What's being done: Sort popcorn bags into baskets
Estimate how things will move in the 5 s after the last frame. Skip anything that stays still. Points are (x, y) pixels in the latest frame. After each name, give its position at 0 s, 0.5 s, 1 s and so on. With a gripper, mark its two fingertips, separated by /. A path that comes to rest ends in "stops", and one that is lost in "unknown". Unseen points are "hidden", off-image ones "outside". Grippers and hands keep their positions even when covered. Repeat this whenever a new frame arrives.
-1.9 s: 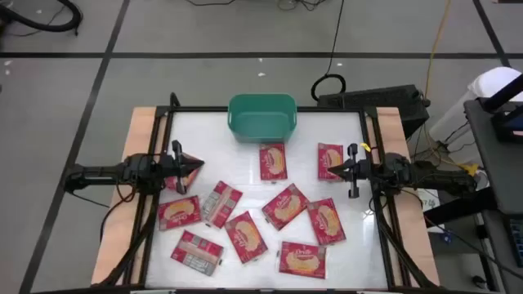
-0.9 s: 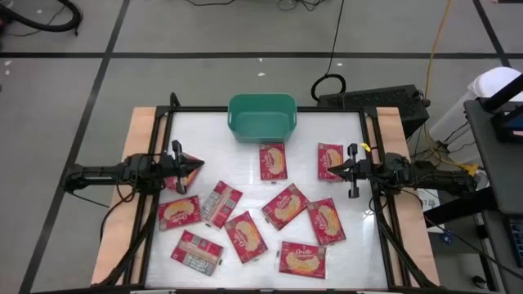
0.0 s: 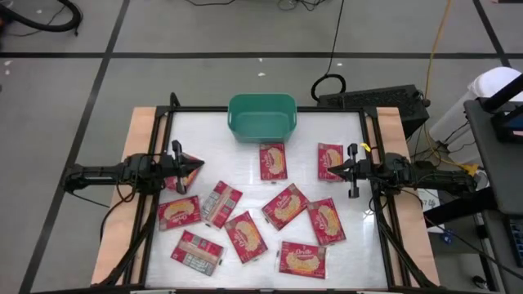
robot's left gripper: (205, 163)/(205, 164) (205, 163)/(205, 164) (205, 163)/(205, 164) (205, 163)/(205, 164) (205, 163)/(205, 164) (205, 163)/(205, 164) (205, 163)/(205, 164) (204, 163)/(205, 164) (198, 151)/(198, 152) (199, 128)/(199, 129) (231, 132)/(231, 133)
robot's right gripper: (326, 172)/(326, 172) (326, 172)/(326, 172) (330, 165)/(330, 165) (337, 150)/(337, 150) (341, 131)/(341, 131) (317, 137)/(317, 137) (307, 157)/(307, 157) (313, 166)/(313, 166) (330, 178)/(330, 178) (339, 187)/(346, 182) (341, 184)/(350, 177)

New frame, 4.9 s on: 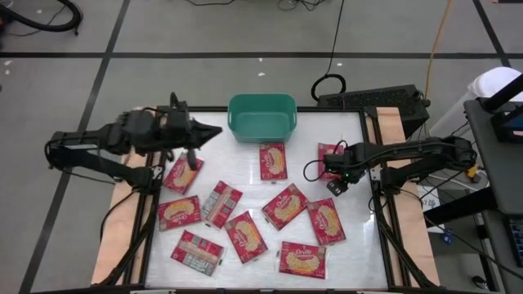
red popcorn bag: (330, 163) (330, 163) (327, 162) (320, 163) (310, 166) (306, 157) (302, 147) (299, 137) (298, 134) (301, 129) (305, 125)
robot's left gripper: (225, 130)/(225, 130) (244, 140)/(244, 141) (251, 142)/(251, 142) (259, 145)/(259, 146) (275, 148)/(277, 148) (282, 163)/(292, 157) (293, 157)/(299, 148) (297, 141)/(300, 128) (298, 140)/(300, 132) (301, 133)/(301, 133) (299, 154)/(299, 154)
robot's right gripper: (342, 186)/(351, 179) (337, 182)/(346, 174) (337, 180)/(342, 176) (334, 180)/(334, 180) (322, 168)/(322, 168) (314, 153)/(314, 153) (309, 141)/(309, 141) (310, 133)/(310, 133) (308, 133)/(308, 133) (310, 134)/(310, 134) (320, 141)/(321, 139)

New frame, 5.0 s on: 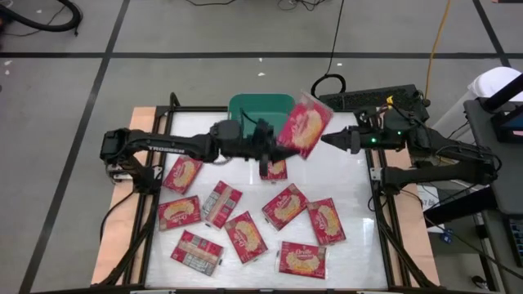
red popcorn bag: (305, 125) (302, 161) (285, 175) (285, 176) (285, 177) (286, 175) (289, 165) (292, 154) (291, 145) (281, 127) (280, 108)
robot's left gripper: (299, 154)/(299, 154) (293, 185)/(293, 185) (292, 191)/(292, 191) (284, 205)/(284, 206) (283, 201)/(283, 201) (281, 200)/(281, 201) (279, 185)/(280, 189) (261, 148)/(264, 152) (271, 113)/(274, 119) (269, 102)/(274, 109) (260, 92)/(265, 97)
robot's right gripper: (320, 141)/(321, 139) (326, 163)/(325, 163) (315, 159)/(317, 157) (296, 171)/(294, 172) (286, 178)/(280, 179) (294, 173)/(289, 174) (299, 159)/(298, 159) (308, 147)/(308, 147) (298, 141)/(298, 141) (285, 123)/(285, 123) (288, 103)/(289, 103)

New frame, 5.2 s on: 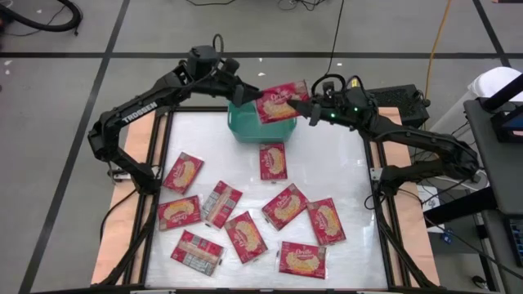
red popcorn bag: (281, 102) (276, 103) (268, 103) (259, 103) (265, 106) (268, 115) (266, 121) (264, 125) stops
robot's left gripper: (258, 91)/(262, 96) (260, 98)/(260, 100) (254, 96)/(254, 96) (246, 98)/(246, 98) (253, 102)/(253, 103) (259, 112)/(259, 113) (256, 116)/(257, 118) (254, 113)/(255, 116) (236, 104)/(238, 107) (214, 113)/(216, 114) (225, 120)/(228, 120)
robot's right gripper: (288, 100)/(288, 100) (283, 101)/(283, 101) (285, 113)/(287, 111) (295, 117)/(299, 115) (295, 119)/(299, 117) (296, 123)/(300, 120) (296, 126)/(300, 124) (296, 126)/(299, 124) (296, 126)/(300, 124) (296, 127)/(300, 125) (294, 133)/(297, 131)

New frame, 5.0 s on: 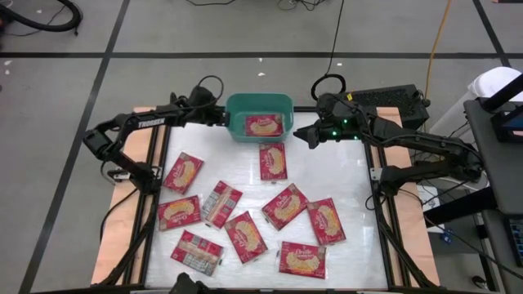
red popcorn bag: (273, 162) (273, 162) (273, 162) (273, 162) (273, 162) (273, 162) (273, 162) (274, 162) (275, 163) (272, 170) (264, 178)
robot's left gripper: (225, 120)/(228, 120) (227, 125)/(229, 125) (222, 149)/(225, 149) (245, 173)/(247, 174) (254, 188)/(262, 187) (259, 183)/(268, 181) (259, 177)/(265, 175) (256, 180)/(261, 179) (262, 178)/(263, 178) (259, 182)/(259, 182) (246, 188)/(246, 188)
robot's right gripper: (294, 133)/(297, 131) (298, 137)/(303, 135) (303, 155)/(308, 154) (299, 167)/(304, 166) (303, 181)/(307, 178) (322, 188)/(325, 183) (328, 183)/(330, 178) (327, 181)/(329, 176) (320, 176)/(324, 171) (306, 173)/(310, 170) (291, 179)/(295, 176)

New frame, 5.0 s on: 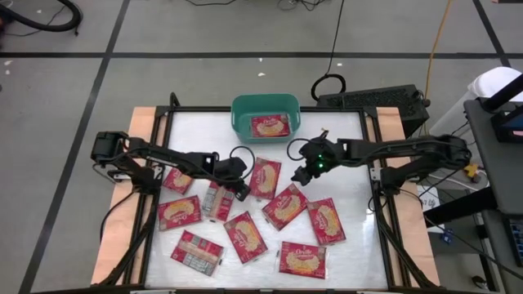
red popcorn bag: (264, 178) (265, 179) (266, 178) (268, 170) (274, 161) (274, 159) (273, 158) (270, 153) (266, 131) (266, 96) (264, 91)
robot's left gripper: (246, 188)/(246, 188) (246, 192)/(252, 194) (252, 194)/(254, 195) (250, 182)/(250, 183) (252, 169)/(252, 169) (250, 162)/(250, 162) (249, 160)/(249, 160) (247, 150)/(248, 154) (218, 125)/(227, 134) (203, 116)/(209, 121) (211, 127)/(217, 131)
robot's right gripper: (291, 179)/(295, 176) (292, 183)/(296, 180) (292, 184)/(296, 181) (286, 175)/(289, 171) (288, 149)/(290, 142) (284, 144)/(286, 135) (276, 149)/(277, 142) (276, 145)/(276, 145) (274, 120)/(274, 120) (280, 87)/(280, 87) (277, 79)/(277, 78)

